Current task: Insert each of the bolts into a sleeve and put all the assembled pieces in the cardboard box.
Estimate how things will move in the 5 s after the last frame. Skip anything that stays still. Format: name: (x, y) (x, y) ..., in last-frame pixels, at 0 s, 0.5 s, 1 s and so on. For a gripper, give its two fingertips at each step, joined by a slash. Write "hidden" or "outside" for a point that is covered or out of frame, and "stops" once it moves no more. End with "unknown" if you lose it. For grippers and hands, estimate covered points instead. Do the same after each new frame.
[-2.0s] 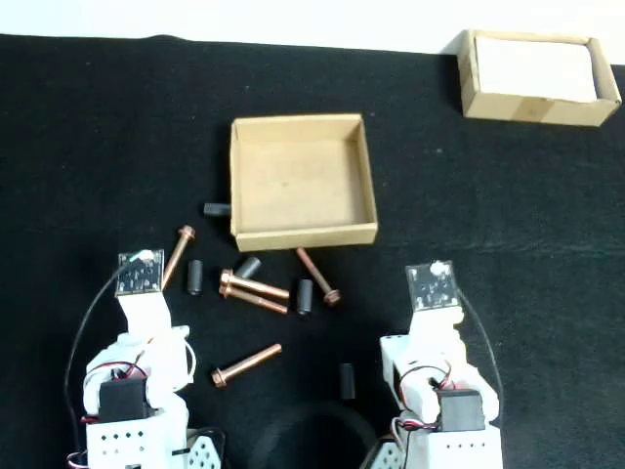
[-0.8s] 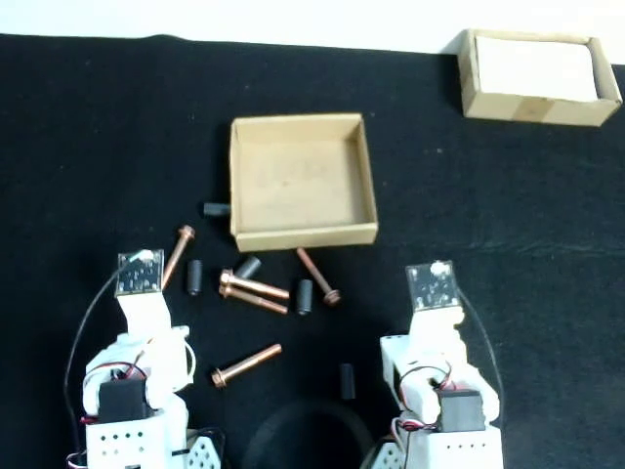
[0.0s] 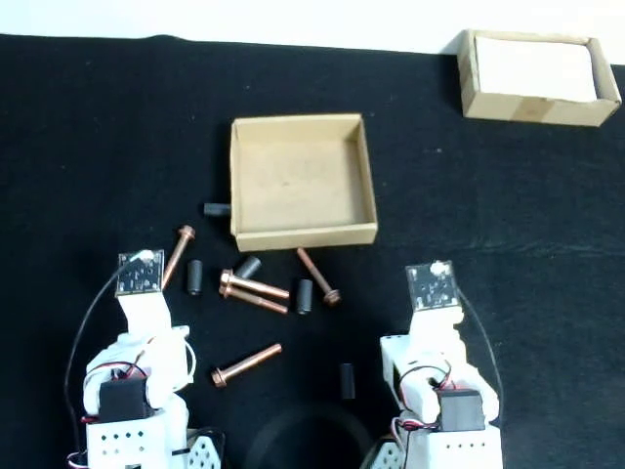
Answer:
left gripper: (159, 340)/(169, 340) (158, 330)/(168, 330) (131, 316)/(142, 316) (131, 304)/(142, 303) (142, 312)/(154, 310) (145, 332)/(159, 330) (147, 347)/(174, 339) (149, 357)/(196, 340) (150, 360)/(214, 341) (151, 358)/(215, 341) (156, 357)/(216, 343)
right gripper: (406, 346)/(417, 345) (406, 346)/(417, 345) (406, 346)/(417, 345) (404, 344)/(415, 343) (406, 314)/(417, 313) (414, 322)/(431, 321) (390, 352)/(414, 348) (343, 372)/(372, 363) (334, 381)/(361, 372) (335, 381)/(356, 375) (347, 368)/(364, 364)

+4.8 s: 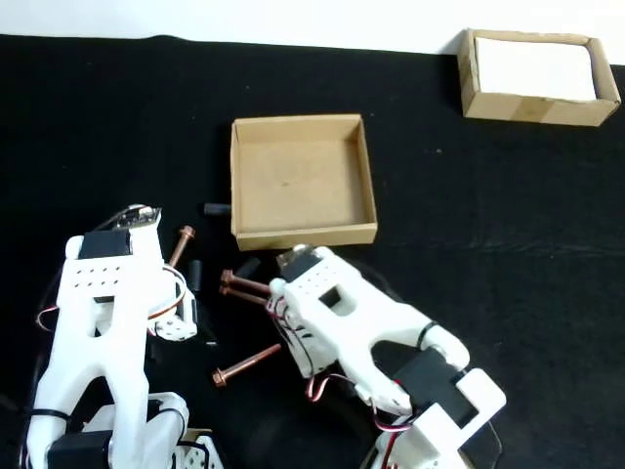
copper bolt: (246, 365) (246, 365) (246, 365) (246, 365) (246, 365) hidden (243, 362) (238, 340) (243, 373) (276, 392) (303, 407)
left gripper: (153, 359)/(216, 343) (160, 355)/(217, 344) (167, 351)/(219, 345) (174, 347)/(221, 346) (197, 358)/(221, 374) (221, 361)/(241, 380) (225, 358)/(241, 376) (215, 335)/(228, 352) (232, 278)/(246, 289) (243, 286)/(248, 310) (257, 295)/(255, 331)
right gripper: (339, 382)/(355, 378) (359, 347)/(376, 344) (379, 311)/(396, 309) (398, 276)/(416, 275) (412, 273)/(429, 274) (413, 271)/(430, 272) (413, 271)/(431, 272) (413, 271)/(431, 272) (413, 271)/(431, 272) (422, 271)/(440, 273) (433, 272)/(451, 275)

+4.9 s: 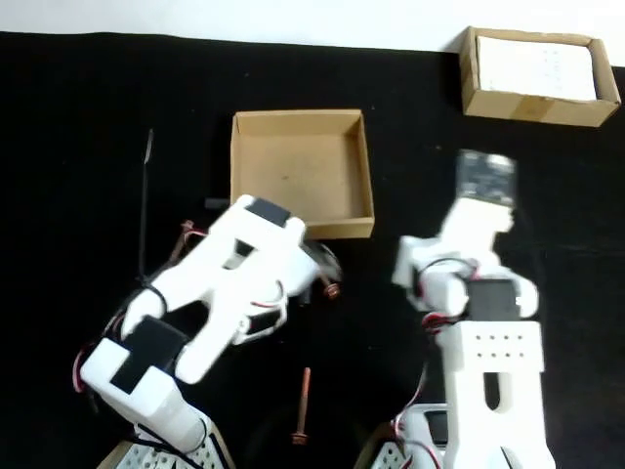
copper bolt: (303, 407) (303, 407) (303, 407) (301, 408) (296, 410) (264, 392) hidden hidden hidden (324, 305) (333, 300)
left gripper: (252, 291)/(250, 326) (279, 310)/(277, 351) (307, 328)/(305, 376) (295, 344)/(306, 376) (292, 350)/(305, 378) (278, 360)/(285, 377) (294, 327)/(299, 341) (315, 302)/(319, 315) (324, 299)/(326, 313) (332, 296)/(334, 311) (339, 291)/(341, 305)
right gripper: (430, 271)/(447, 274) (449, 276)/(465, 281) (468, 281)/(483, 289) (468, 281)/(483, 289) (468, 281)/(483, 289) (468, 281)/(483, 289) (468, 281)/(483, 289) (470, 282)/(485, 290) (473, 284)/(489, 292) (476, 286)/(492, 293) (481, 283)/(497, 291)

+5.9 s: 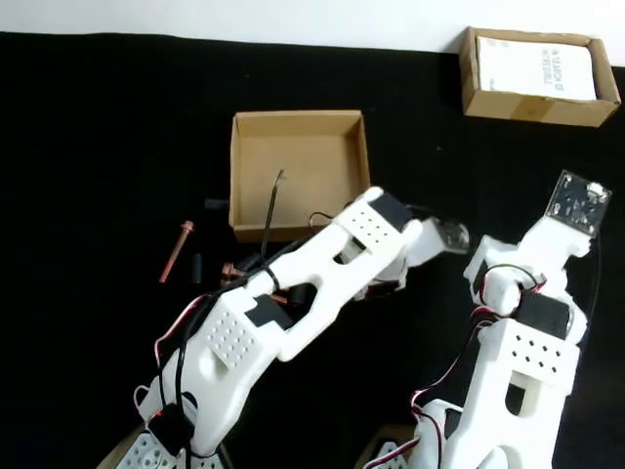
copper bolt: (357, 286) hidden (324, 151) (270, 208) (298, 215) (348, 211) (397, 206) (412, 219) (418, 236) (418, 208) (419, 211)
black sleeve: hidden hidden (445, 291) (427, 258) (418, 252) (412, 253) (406, 255) hidden hidden (405, 256) (405, 256)
left gripper: (349, 279)/(352, 292) (333, 209)/(342, 217) (316, 157)/(330, 165) (260, 199)/(277, 204) (289, 205)/(307, 210) (339, 202)/(357, 209) (388, 199)/(408, 207) (403, 215)/(422, 224) (408, 235)/(428, 245) (409, 200)/(428, 212) (410, 202)/(428, 214)
right gripper: (490, 275)/(507, 281) (464, 272)/(481, 275) (433, 292)/(459, 289) (414, 258)/(439, 256) (406, 253)/(431, 250) (400, 255)/(424, 252) (395, 257)/(418, 254) stops

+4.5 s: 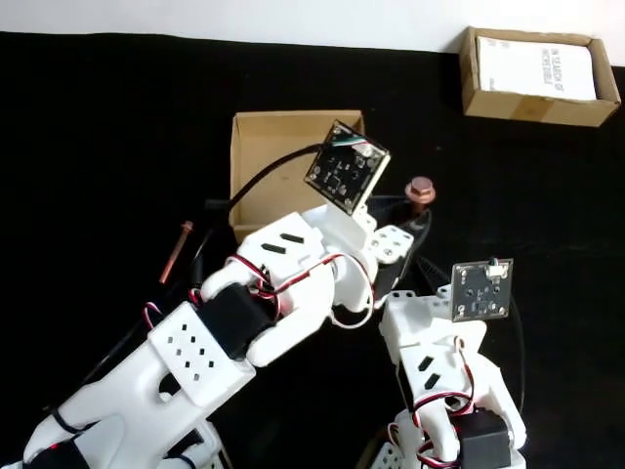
copper bolt: (418, 208) (419, 211) (413, 222) (407, 242) (405, 252) (422, 222) (397, 182) hidden hidden hidden hidden
black sleeve: (405, 256) (405, 256) (405, 256) (405, 257) (405, 256) (428, 235) hidden hidden hidden hidden hidden
left gripper: (409, 200)/(428, 212) (410, 202)/(428, 214) (403, 214)/(422, 226) (396, 222)/(427, 246) (370, 223)/(407, 249) (286, 210)/(298, 211) (172, 208)/(182, 207) (153, 246)/(163, 244) (147, 266)/(157, 262) (145, 274)/(153, 268) (145, 274)/(154, 268)
right gripper: (394, 258)/(417, 255) (394, 258)/(417, 255) (394, 258)/(417, 255) (394, 259)/(417, 255) (394, 257)/(418, 254) (411, 226)/(434, 223) (382, 199)/(396, 187) (336, 217)/(340, 202) (318, 222)/(323, 204) (314, 233)/(325, 215) (299, 273)/(325, 271)

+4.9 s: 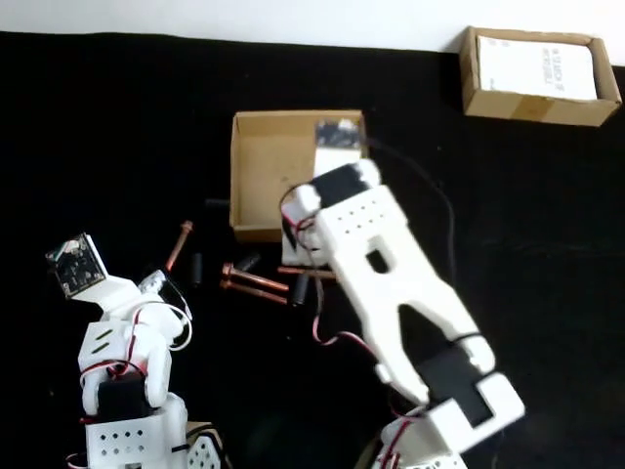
black sleeve: (300, 289) (300, 289) (301, 282) (302, 275) (304, 233) hidden hidden hidden hidden hidden hidden
copper bolt: (313, 274) hidden hidden hidden (314, 261) stops
left gripper: (145, 274)/(153, 268) (146, 274)/(154, 268) (146, 274)/(154, 268) (146, 274)/(154, 268) (146, 274)/(154, 268) (147, 275)/(156, 269) (161, 288)/(171, 285) (179, 260)/(189, 259) (213, 244)/(223, 247) (279, 255)/(288, 263) (305, 245)/(316, 268)
right gripper: (302, 270)/(327, 268) (288, 287)/(315, 283) (291, 281)/(314, 278) (293, 274)/(312, 274) (296, 233)/(312, 234) (391, 130)/(410, 133) (580, 90)/(604, 86) outside outside outside outside

